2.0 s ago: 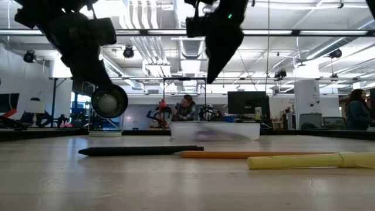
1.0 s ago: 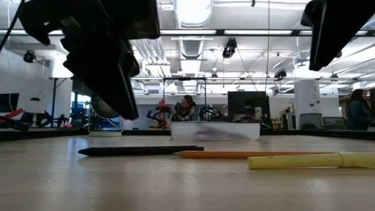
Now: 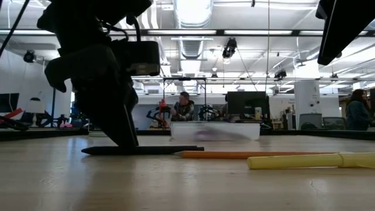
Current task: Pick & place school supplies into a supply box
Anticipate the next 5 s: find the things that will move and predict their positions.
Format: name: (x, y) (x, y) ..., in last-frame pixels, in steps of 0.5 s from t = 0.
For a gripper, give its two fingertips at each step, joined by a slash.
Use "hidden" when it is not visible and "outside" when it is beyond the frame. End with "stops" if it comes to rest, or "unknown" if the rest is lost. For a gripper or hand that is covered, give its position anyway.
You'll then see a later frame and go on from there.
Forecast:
black pen: (143, 151) (146, 149) (195, 86) (199, 96) (204, 120) (208, 132) stops
orange pencil: (262, 155) (262, 155) (262, 155) (262, 155) (262, 155) (262, 155) (262, 155) (262, 155) (262, 154) (260, 128) (252, 118)
robot's left gripper: (132, 148)/(128, 149) (126, 155)/(126, 155) (183, 86)/(183, 86) (195, 95)/(195, 95) (201, 125)/(202, 125) (194, 80)/(194, 76) (152, 54)/(153, 45) (133, 60)/(135, 50) (137, 54)/(138, 45) (137, 54)/(138, 44) (135, 52)/(136, 41)
robot's right gripper: (326, 60)/(322, 65) (329, 66)/(326, 69) (345, 51)/(345, 55) (349, 43)/(351, 48) (314, 58)/(321, 60) (337, 70)/(329, 76) (300, 113)/(284, 115) (294, 157)/(282, 153) (281, 174)/(277, 171) (280, 149)/(280, 149) (245, 98)/(245, 98)

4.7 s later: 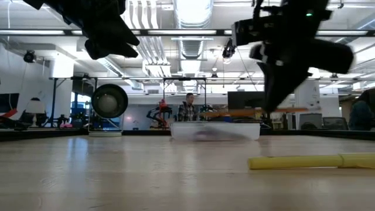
orange pencil: (259, 111) (248, 123) (237, 135) (232, 139) stops
robot's left gripper: (136, 54)/(138, 43) (134, 50)/(135, 38) (133, 50)/(134, 38) (125, 68)/(127, 61) (130, 79)/(132, 75) stops
robot's right gripper: (267, 112)/(267, 112) (236, 102)/(236, 102) (238, 106)/(238, 106) (231, 100)/(230, 99) (204, 107)/(204, 106) (207, 125)/(206, 124) (206, 126)/(205, 125) (208, 129)/(208, 128) (202, 117)/(201, 116) (194, 129)/(193, 128) (194, 121)/(191, 119)

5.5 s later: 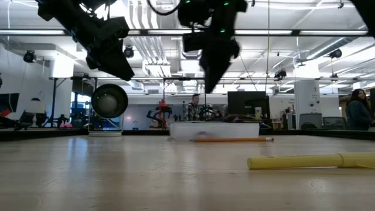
orange pencil: (232, 139) (232, 139) (232, 139) (232, 139) (232, 139) (234, 140) (236, 137) (230, 121) (214, 111) (216, 129) hidden
robot's right gripper: (209, 92)/(206, 92) (246, 112)/(244, 112) (256, 133)/(252, 131) (251, 139)/(248, 136) (249, 145)/(245, 142) (252, 146)/(250, 146) (256, 142)/(255, 142) (244, 118)/(244, 118) (225, 113)/(225, 112) (220, 124)/(220, 124) (222, 121)/(222, 121)

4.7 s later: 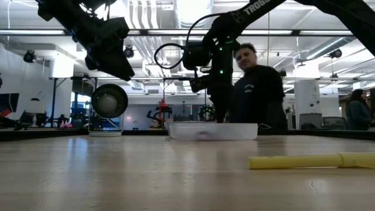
robot's left gripper: (129, 80)/(133, 75) (129, 80)/(133, 75) (129, 80)/(132, 75) (129, 80)/(132, 75) (129, 80)/(132, 75) (144, 66)/(144, 57) (189, 59)/(188, 47) (254, 49)/(265, 30) (306, 108)/(333, 101) (293, 156)/(316, 162) (287, 167)/(288, 168)
robot's right gripper: (219, 124)/(219, 124) (219, 102)/(219, 102) (279, 76)/(271, 80) (371, 99)/(331, 106) (374, 167)/(330, 159) (328, 143)/(306, 138) (341, 107)/(320, 108) outside/(373, 62) outside outside outside

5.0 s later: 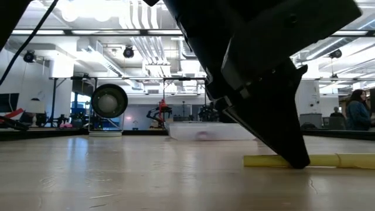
yellow highlighter: (312, 161) (257, 114) (213, 80) (210, 99) (206, 117) hidden hidden hidden hidden hidden hidden
robot's left gripper: (287, 167)/(288, 168) (235, 96)/(235, 96) (200, 77)/(200, 77) (198, 102)/(198, 102) (199, 124)/(199, 124) (196, 100)/(198, 98) (157, 69)/(161, 63) (125, 76)/(129, 68) (120, 88)/(123, 82) stops
robot's right gripper: outside outside outside (346, 41)/(354, 47) (338, 46)/(347, 52) (340, 46)/(345, 52) (291, 51)/(301, 55) (212, 76)/(222, 79) (196, 108)/(196, 108) (182, 127)/(182, 127) (218, 127)/(218, 127)

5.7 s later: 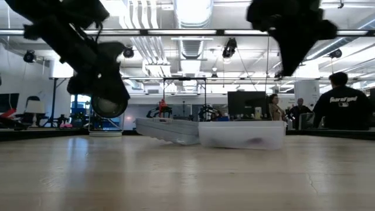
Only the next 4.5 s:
translucent plastic supply box: (213, 133) (213, 133) (213, 133) (236, 127) (251, 119) (235, 122) (219, 125) (213, 127) (226, 127) (206, 127)
robot's left gripper: (123, 101)/(128, 97) (138, 123)/(139, 122) (155, 141)/(156, 140) (183, 103)/(183, 102) (199, 76)/(200, 76) (208, 67)/(208, 66) (207, 79)/(207, 78) (207, 86)/(207, 86) (227, 119)/(227, 119) (211, 116)/(211, 115)
robot's right gripper: (287, 77)/(287, 77) (347, 98)/(347, 98) (343, 124)/(343, 124) (330, 135)/(330, 135) (323, 136)/(323, 136) (270, 124)/(271, 124) (271, 112)/(271, 112) (288, 108)/(288, 108) (271, 110)/(272, 110) (256, 121)/(256, 121)

